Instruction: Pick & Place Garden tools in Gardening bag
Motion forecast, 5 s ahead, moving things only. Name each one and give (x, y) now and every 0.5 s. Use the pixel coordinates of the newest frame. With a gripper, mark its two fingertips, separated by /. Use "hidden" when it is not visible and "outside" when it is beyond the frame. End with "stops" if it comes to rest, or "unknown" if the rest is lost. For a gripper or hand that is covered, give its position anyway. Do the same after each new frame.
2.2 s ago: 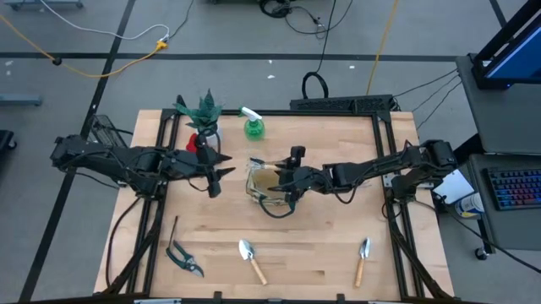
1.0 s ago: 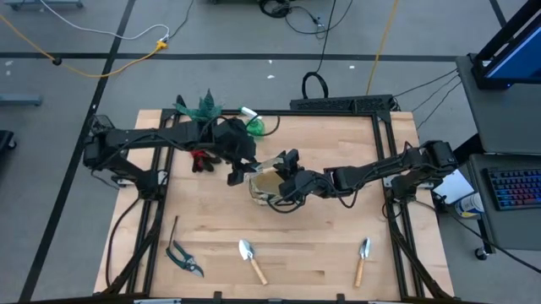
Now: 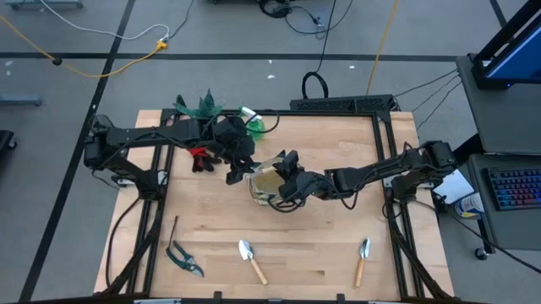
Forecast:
wooden-handled hand fork: (265, 165) (265, 165) (265, 165) (265, 165) (265, 165) (265, 164) (264, 166) (264, 171) (266, 173) (270, 170) (272, 157)
robot's left gripper: (253, 165)/(253, 172) (252, 170)/(251, 175) (252, 172)/(252, 173) (252, 172)/(252, 175) (254, 170)/(253, 177) (252, 169)/(252, 174) (253, 168)/(252, 173) (251, 168)/(251, 170) (250, 167)/(251, 169) (250, 164)/(251, 166) (251, 150)/(252, 153)
robot's right gripper: (275, 166)/(274, 163) (274, 165)/(274, 163) (275, 164)/(275, 161) (276, 162)/(275, 160) (274, 159)/(273, 157) (273, 160)/(272, 158) (273, 161)/(272, 157) (273, 163)/(273, 157) (281, 166)/(282, 157) (295, 161)/(299, 152) (301, 156)/(306, 146)

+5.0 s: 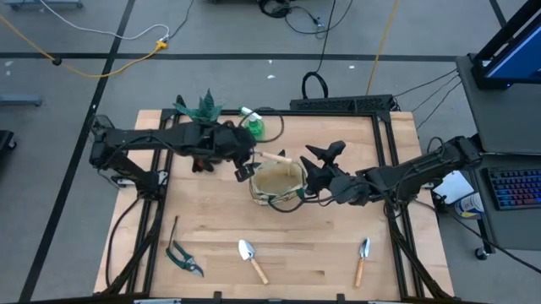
wooden-handled hand fork: (272, 157) (277, 165) (281, 171) (284, 177) (288, 174) (289, 173) (288, 176) (288, 180) (286, 181) (284, 181) (281, 182)
robot's left gripper: (251, 150)/(252, 153) (250, 160)/(251, 163) (257, 162)/(258, 164) (258, 167)/(259, 170) (260, 159)/(261, 162) (266, 152)/(267, 154) (259, 151)/(259, 153) (269, 156)/(269, 158) (271, 167)/(270, 169) (270, 167)/(269, 171) (266, 168)/(262, 174)
robot's right gripper: (301, 156)/(306, 146) (303, 158)/(307, 149) (306, 162)/(310, 154) (307, 164)/(311, 156) (302, 176)/(304, 167) (302, 172)/(304, 164) (301, 177)/(303, 168) (300, 177)/(302, 168) (301, 177)/(302, 168) (300, 177)/(302, 168) (299, 183)/(300, 174)

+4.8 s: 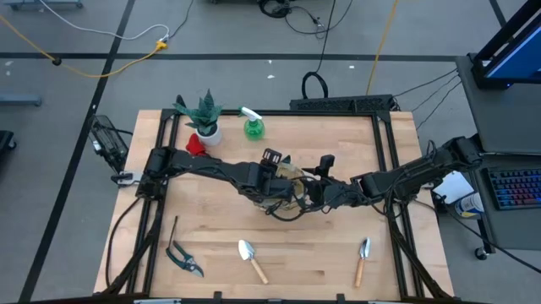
wooden-handled hand fork: (283, 182) (280, 184) (276, 186) (274, 186) (274, 186) (275, 186) (275, 186) (271, 183) (268, 185) stops
robot's left gripper: (268, 167)/(265, 173) (266, 164)/(262, 171) (249, 150)/(249, 159) (233, 150)/(235, 158) (250, 166)/(252, 173) (251, 166)/(253, 174) (251, 165)/(253, 173) (251, 165)/(253, 173) (251, 165)/(253, 173) (255, 164)/(257, 172) (257, 161)/(259, 170)
robot's right gripper: (300, 177)/(302, 168) (293, 182)/(295, 173) (282, 180)/(283, 170) (274, 183)/(275, 173) (277, 176)/(278, 167) (278, 169)/(279, 162) (278, 165)/(278, 165) (281, 163)/(281, 163) (284, 165)/(284, 165) stops

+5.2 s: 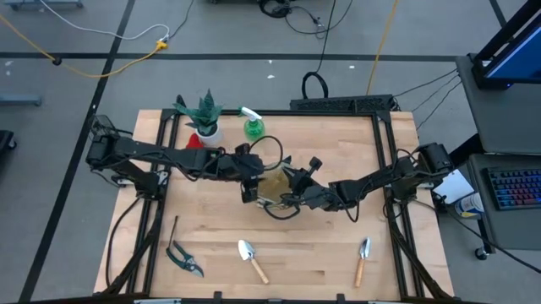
wooden-handled hand fork: (266, 187) (271, 191) (277, 192) stops
wooden-handled hand rake: hidden hidden hidden hidden hidden hidden hidden (352, 185) (352, 185) (348, 182) (336, 176)
robot's left gripper: (265, 171)/(266, 179) (264, 169)/(265, 177) (259, 170)/(260, 178) (259, 170)/(260, 178) (258, 170)/(259, 178) (258, 170)/(258, 178) (258, 170)/(259, 178) (258, 170)/(258, 178) (258, 170)/(258, 178) (255, 171)/(256, 179) (252, 171)/(253, 179)
robot's right gripper: (284, 168)/(285, 167) (281, 174)/(283, 171) (281, 176)/(286, 169) (287, 177)/(291, 170) (310, 178)/(314, 171) (334, 192)/(336, 185) (347, 189)/(350, 182) (342, 188)/(345, 182) (342, 188)/(344, 184) (340, 185)/(341, 182) (326, 176)/(327, 173)

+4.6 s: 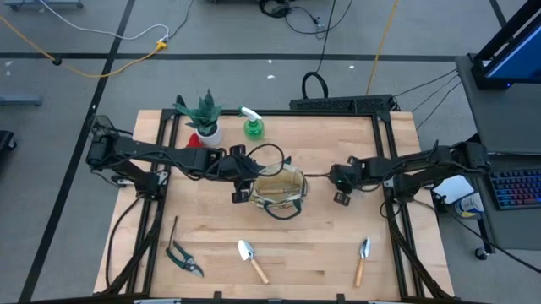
wooden-handled hand rake: (347, 182) (333, 175) (319, 164) (302, 164) (286, 169) (282, 172) (281, 174) (281, 177) hidden hidden hidden
robot's left gripper: (254, 171)/(254, 179) (251, 171)/(252, 179) (250, 166)/(251, 175) (244, 158)/(246, 167) (242, 157)/(244, 166) (238, 153)/(240, 161) (237, 156)/(239, 164) stops
robot's right gripper: (337, 183)/(338, 180) (323, 173)/(324, 170) (309, 160)/(311, 156) (286, 162)/(288, 158) (269, 164)/(270, 160) (267, 174)/(268, 171) (277, 175)/(278, 172) (278, 181)/(278, 178) (276, 185)/(275, 180) (276, 186)/(275, 177) (274, 187)/(273, 176)

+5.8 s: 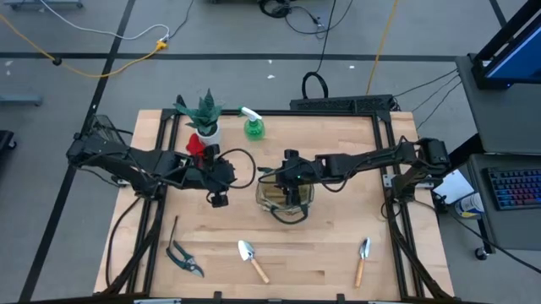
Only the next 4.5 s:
robot's left gripper: (235, 170)/(237, 178) (235, 183)/(236, 192) (240, 210)/(238, 220) (242, 227)/(240, 236) (253, 242)/(250, 251) (258, 259)/(255, 267) (259, 268)/(256, 276) (265, 264)/(262, 272) (266, 256)/(263, 264) (264, 258)/(263, 262)
robot's right gripper: (275, 185)/(275, 174) (276, 194)/(276, 182) (279, 215)/(278, 202) (281, 219)/(278, 207) stops

